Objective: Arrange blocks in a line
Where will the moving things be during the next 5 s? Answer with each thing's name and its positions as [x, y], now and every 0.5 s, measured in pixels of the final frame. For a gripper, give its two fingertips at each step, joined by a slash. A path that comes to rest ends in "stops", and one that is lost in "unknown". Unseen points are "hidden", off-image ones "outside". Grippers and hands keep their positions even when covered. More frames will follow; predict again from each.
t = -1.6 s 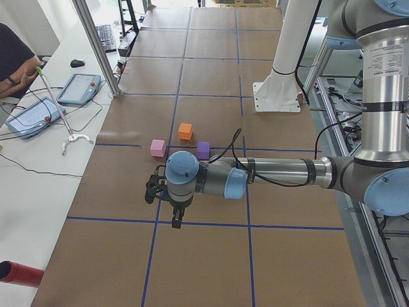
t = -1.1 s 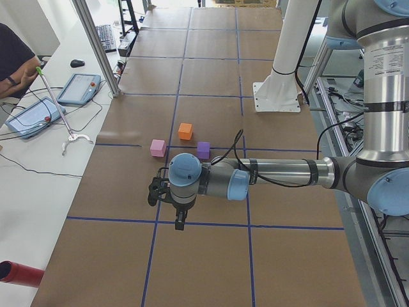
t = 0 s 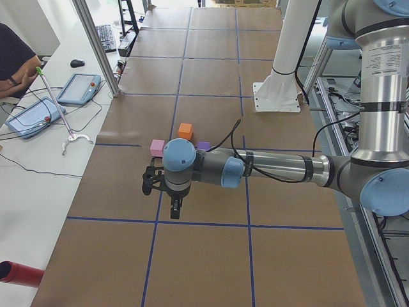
orange block: [185, 131] [185, 131] [185, 131] [185, 131] [185, 131] [185, 131] [185, 131] [185, 131] [185, 131] [180, 124] [179, 131]
black robot gripper: [174, 218]/[176, 211] [168, 185]/[170, 178] [162, 151]/[164, 145] [163, 136]/[164, 130] [169, 134]/[170, 129] [174, 133]/[176, 127] [178, 134]/[180, 128] [182, 136]/[184, 130] [183, 136]/[184, 130] [178, 128]/[179, 122] [176, 135]/[178, 129]

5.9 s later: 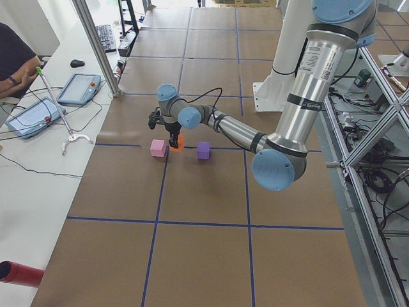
black robot gripper: [174, 148]/[176, 141] [174, 150]/[176, 144] [174, 153]/[176, 147] [175, 155]/[177, 148] [175, 155]/[177, 149] [176, 155]/[178, 149] [176, 156]/[178, 149] [176, 156]/[178, 148] [175, 154]/[177, 147] [175, 153]/[176, 146] [173, 152]/[175, 145]

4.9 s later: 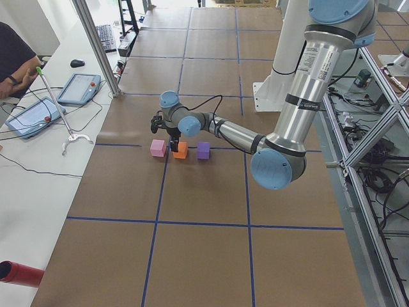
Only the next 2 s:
black robot gripper: [174, 152]/[176, 145] [170, 153]/[172, 146] [170, 179]/[172, 171] [169, 206]/[171, 199] [169, 228]/[171, 220]

